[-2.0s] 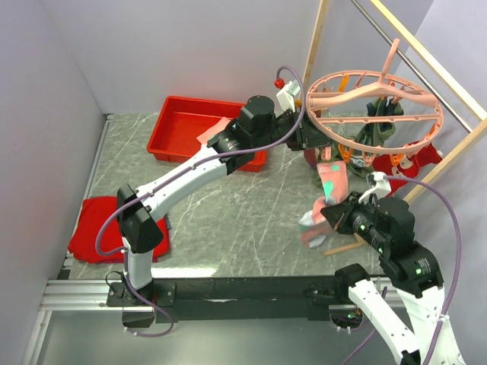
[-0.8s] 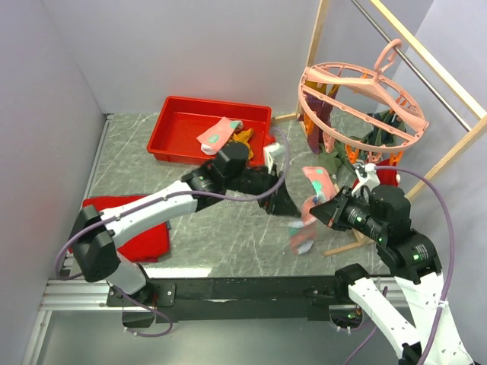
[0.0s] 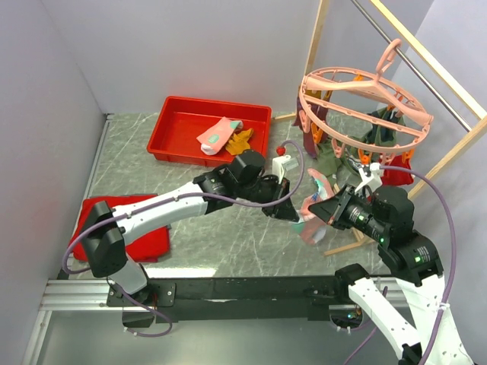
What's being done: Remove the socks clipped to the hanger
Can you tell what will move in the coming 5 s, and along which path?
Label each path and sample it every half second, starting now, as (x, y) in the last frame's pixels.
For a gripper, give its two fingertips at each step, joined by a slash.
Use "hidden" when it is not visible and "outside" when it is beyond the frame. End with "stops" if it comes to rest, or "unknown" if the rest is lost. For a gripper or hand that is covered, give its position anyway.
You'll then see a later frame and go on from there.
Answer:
pink round clip hanger: (367, 105) (368, 106) (368, 106) (367, 105) (367, 105) (368, 106) (367, 106) (365, 104) (368, 108) (374, 112) (377, 115)
pink sock with green patches: (314, 208) (241, 185) (232, 108) (220, 138) (222, 139) (221, 134) stops
maroon striped sock: (309, 123) (303, 128) (305, 126) (307, 125) (307, 125) (306, 126) (308, 125) (293, 129) (299, 140) (302, 157) (312, 178)
maroon striped sock: (318, 114) (315, 118) (317, 116) (318, 114) (318, 114) (317, 116) (317, 116) (315, 116) (314, 123) (306, 140) (296, 151)
red Christmas sock: (394, 170) (399, 169) (397, 169) (395, 170) (395, 170) (395, 171) (391, 172) (394, 172) (395, 172) (411, 167) (409, 163)
robot's left gripper: (297, 218)/(297, 218) (245, 168)/(245, 168) (216, 97)/(216, 97) (217, 116)/(233, 111) (271, 118)/(284, 124) (287, 117)/(299, 127) (299, 127)/(299, 127) (290, 118)/(290, 118) (292, 145)/(292, 145) (302, 163)/(302, 163) (311, 179)/(311, 179)
robot's right gripper: (310, 206)/(310, 206) (308, 206)/(318, 210) (308, 202)/(319, 206) (311, 200)/(324, 204) (312, 203)/(326, 207) (321, 209)/(335, 214) (325, 213)/(340, 218) (319, 211)/(333, 215) (313, 203)/(326, 206) (309, 202)/(324, 204) (303, 202)/(320, 201)

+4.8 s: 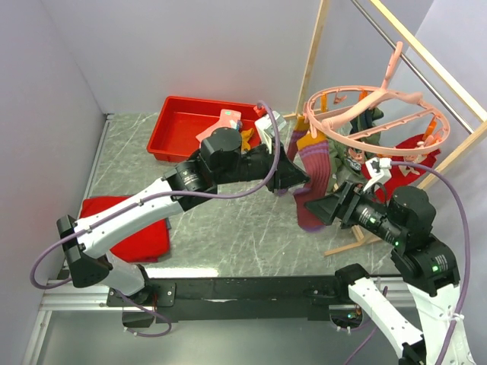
maroon striped sock: (313, 181) (312, 173) (316, 171) (317, 179) (314, 187) (313, 191) (314, 192) stops
red Christmas sock: (407, 166) (412, 160) (408, 159) (409, 157) (409, 158) (409, 158) (411, 156) (413, 153) (410, 157) stops
robot's left gripper: (309, 178)/(309, 178) (315, 183)/(315, 183) (320, 180)/(320, 180) (314, 177)/(324, 186) (287, 143)/(299, 144) (310, 140)/(313, 139) (321, 129)/(320, 128) (321, 137)/(324, 136) (314, 131)/(319, 131) (310, 133)/(318, 131) (323, 144)/(325, 142)
robot's right gripper: (305, 203)/(320, 203) (303, 200)/(324, 197) (300, 200)/(318, 193) (309, 196)/(309, 196) (305, 205)/(305, 205) (305, 207)/(305, 207) (305, 207)/(305, 207) (305, 210)/(305, 210) stops

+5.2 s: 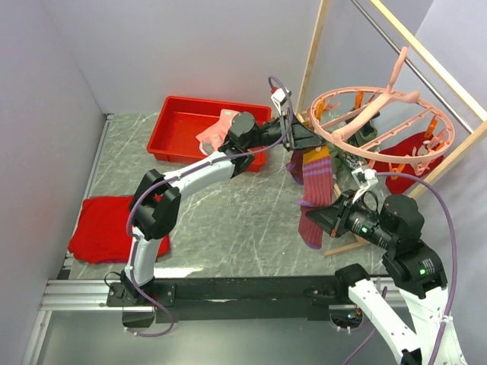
pink round clip hanger: (381, 119) (382, 118) (383, 117) (377, 115) (369, 112) stops
maroon striped sock: (315, 195) (317, 221) (320, 247) (315, 240) (310, 233) (310, 232) (309, 230) (259, 159) (243, 144) stops
maroon striped sock: (298, 155) (298, 155) (299, 155) (305, 141) (311, 127) (317, 123) (323, 120) (314, 131) (306, 137) (307, 135) (313, 129)
red Christmas sock: (409, 160) (410, 158) (411, 157) (406, 168) (400, 179) (393, 181) (387, 184) (397, 176) (403, 173) (400, 175) (397, 178)
robot's left gripper: (325, 143)/(325, 141) (325, 141)/(326, 140) (323, 141)/(325, 140) (309, 150)/(316, 148) (303, 185)/(308, 194) (300, 200)/(304, 208) (300, 206)/(300, 206) (251, 138)/(251, 138) (234, 123)/(249, 119) (290, 125)/(301, 137) (288, 117)/(302, 129)
robot's right gripper: (307, 212)/(307, 212) (309, 215)/(309, 215) (313, 238)/(313, 238) (311, 231)/(311, 231) (305, 226)/(305, 226) (303, 224)/(303, 224) (299, 222)/(303, 221) (298, 220)/(309, 219) (303, 221)/(317, 220) (308, 222)/(322, 222) (313, 229)/(327, 231)

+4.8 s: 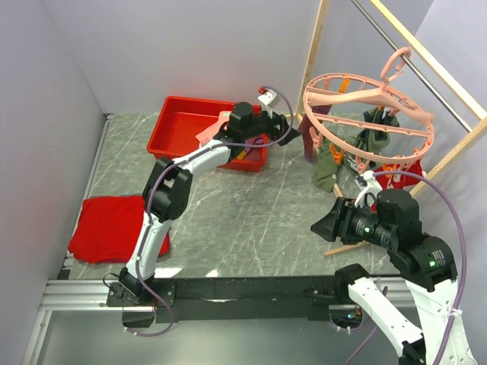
pink round clip hanger: (370, 113) (368, 111) (369, 112) (366, 110) (375, 118) (381, 121) (383, 123) stops
maroon striped sock: (310, 131) (317, 127) (317, 128) (308, 131) (302, 164) (304, 185) (305, 190) (310, 189) (308, 192) stops
red Christmas sock: (397, 177) (395, 180) (393, 181) (392, 177) (404, 169) (406, 154) (406, 157) (407, 152) (405, 156) stops
robot's left gripper: (286, 120)/(300, 133) (299, 125)/(311, 135) (310, 136)/(310, 136) (299, 126)/(299, 126) (291, 168)/(291, 168) (303, 200)/(303, 200) (303, 209)/(303, 209) (295, 205)/(301, 218) (293, 151)/(296, 155) (307, 138)/(306, 135) (315, 136)/(314, 134)
robot's right gripper: (311, 226)/(325, 227) (314, 231)/(328, 233) (316, 232)/(330, 234) (313, 226)/(325, 226) (305, 217)/(318, 215) (303, 214)/(316, 210) (302, 216)/(311, 210) (304, 215)/(304, 215) stops

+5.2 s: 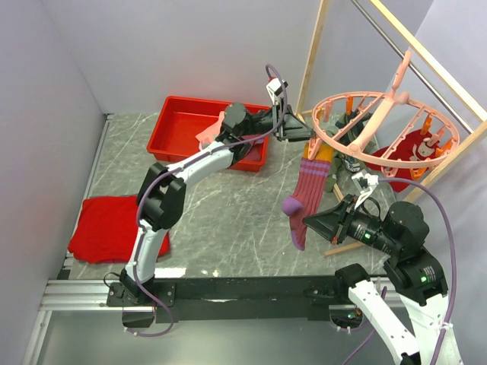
pink round clip hanger: (386, 124) (390, 124) (387, 123) (384, 121) (376, 118) (371, 115) (367, 112) (369, 114) stops
maroon striped sock: (307, 192) (310, 195) (308, 213) (306, 229) (304, 228) (301, 225) (288, 211) (257, 173) (242, 147) stops
red Christmas sock: (405, 156) (409, 154) (409, 151) (409, 150) (402, 166) (393, 183) (384, 189) (388, 188) (398, 185) (401, 179) (395, 181)
robot's left gripper: (317, 136)/(316, 133) (323, 140)/(321, 137) (323, 135)/(323, 135) (319, 145)/(321, 137) (278, 129)/(286, 123) (279, 182)/(285, 187) (292, 207)/(292, 207) (248, 152)/(248, 152) (228, 123)/(240, 120) (262, 154)/(275, 155) (322, 181)/(334, 186)
robot's right gripper: (303, 219)/(303, 219) (304, 219)/(304, 219) (304, 220)/(304, 220) (310, 229)/(310, 229) (308, 225)/(308, 225) (303, 221)/(303, 221) (301, 219)/(301, 219) (302, 222)/(312, 218) (311, 223)/(323, 219) (328, 213)/(341, 210) (340, 204)/(355, 205)

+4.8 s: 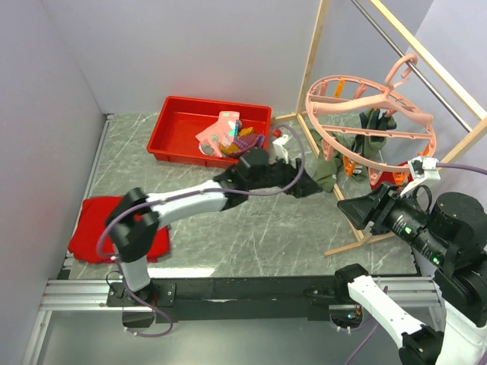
pink round clip hanger: (372, 118) (369, 116) (367, 109) (356, 93) (356, 94) (358, 100) (360, 104) (358, 100) (357, 100) (357, 105) (365, 119)
red Christmas sock: (396, 181) (393, 182) (380, 195) (346, 173) (342, 178) (359, 181) (374, 184) (365, 180) (367, 180) (356, 186) (344, 200)
robot's left gripper: (309, 181)/(321, 187) (332, 184)/(342, 188) (312, 181)/(322, 186) (299, 174)/(312, 179) (301, 162)/(316, 173) (319, 181)/(328, 198) (325, 186)/(337, 202) (329, 189)/(341, 205) (347, 187)/(360, 204) (351, 201)/(351, 201) (337, 200)/(337, 200)
robot's right gripper: (338, 201)/(353, 201) (348, 199)/(364, 203) (343, 163)/(361, 167) (315, 125)/(332, 128) (308, 112)/(325, 116) (308, 112)/(324, 116) (303, 113)/(320, 117) (299, 104)/(315, 109) (296, 105)/(312, 110) (302, 113)/(321, 118) (331, 155)/(357, 158)

